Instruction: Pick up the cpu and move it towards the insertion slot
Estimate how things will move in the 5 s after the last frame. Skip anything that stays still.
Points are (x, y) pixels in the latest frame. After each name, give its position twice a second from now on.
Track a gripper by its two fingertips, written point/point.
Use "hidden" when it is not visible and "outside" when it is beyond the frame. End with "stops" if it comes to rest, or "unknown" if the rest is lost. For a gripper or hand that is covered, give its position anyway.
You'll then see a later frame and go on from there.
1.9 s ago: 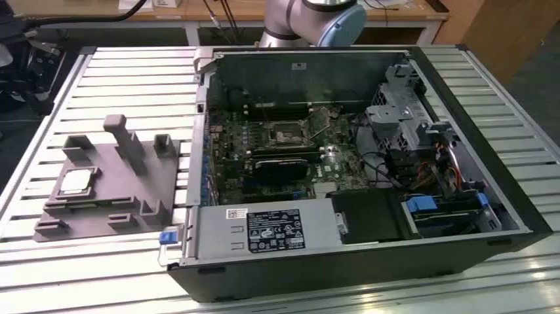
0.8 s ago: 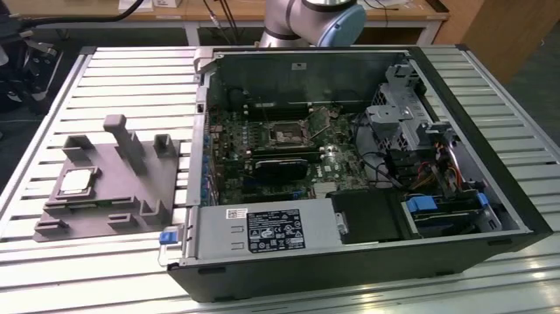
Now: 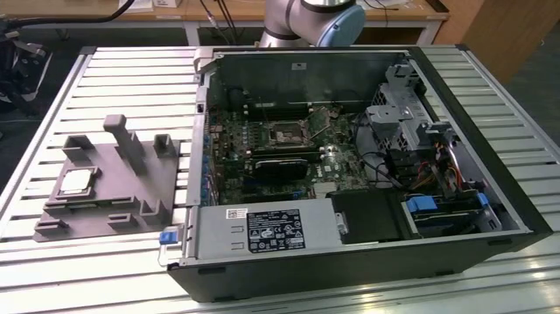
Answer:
gripper: (35, 112)/(35, 112) (36, 114)/(35, 114) (37, 116)/(37, 116) (46, 118)/(31, 119) (53, 119)/(26, 121) (56, 121)/(26, 123) (57, 123)/(28, 124) (58, 124)/(29, 125) (59, 125)/(30, 127) stops

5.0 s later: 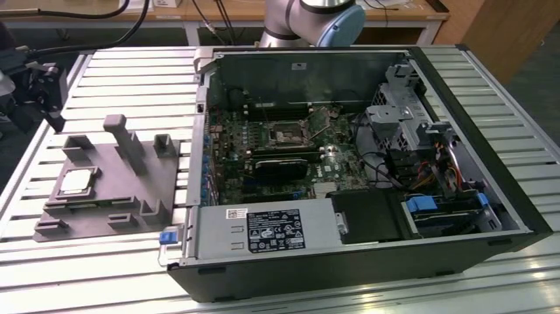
gripper: (61, 127)/(32, 129) (62, 129)/(33, 130) (62, 130)/(34, 131) (63, 131)/(35, 133) (64, 132)/(36, 134) (65, 133)/(37, 135) (66, 135)/(38, 136) (67, 136)/(40, 138) (68, 138)/(41, 140) (70, 140)/(43, 141) (71, 141)/(44, 143)

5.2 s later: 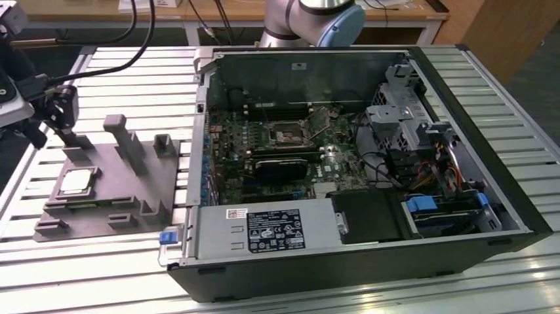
gripper: (72, 142)/(45, 144) (73, 144)/(46, 145) (74, 145)/(47, 146) (75, 146)/(48, 148) (76, 147)/(49, 149) (76, 148)/(51, 150) (77, 149)/(51, 151) (78, 150)/(52, 152) stops

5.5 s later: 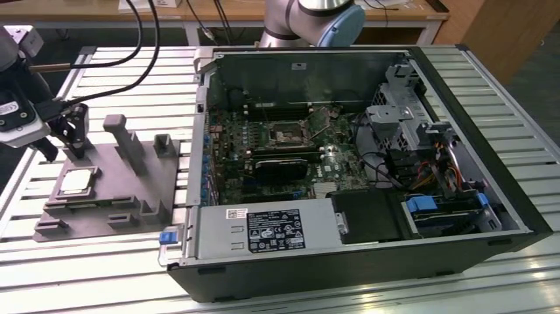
gripper: (82, 155)/(56, 156) (82, 156)/(57, 157) (83, 157)/(58, 159) (84, 158)/(59, 160) (85, 159)/(60, 161) (86, 160)/(61, 162) (86, 161)/(62, 163) (87, 162)/(63, 164) stops

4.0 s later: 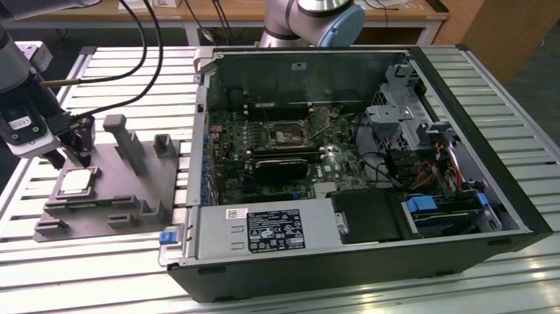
gripper: (88, 163)/(64, 165) (88, 164)/(64, 165) (89, 165)/(65, 167) (91, 167)/(67, 168) (92, 168)/(68, 170) (93, 170)/(70, 172) (95, 172)/(72, 174) (94, 175)/(70, 176) (95, 175)/(61, 178) stops

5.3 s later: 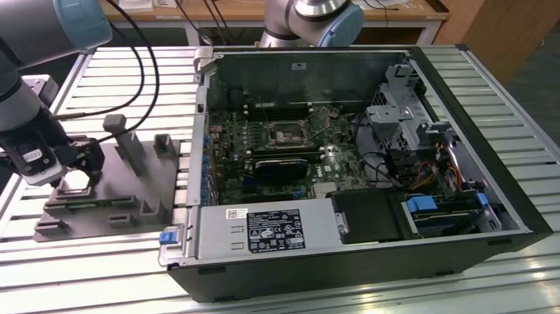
silver square cpu: (76, 181) (76, 181) (76, 181) (77, 181) (77, 181) (76, 180) (74, 177) (73, 175) (71, 173) stops
gripper: (97, 179)/(61, 182) (97, 181)/(62, 184) (94, 182)/(66, 185) (94, 183)/(68, 185) (94, 183)/(68, 185) (93, 182)/(67, 184) (92, 180)/(65, 182) (89, 178)/(62, 180) stops

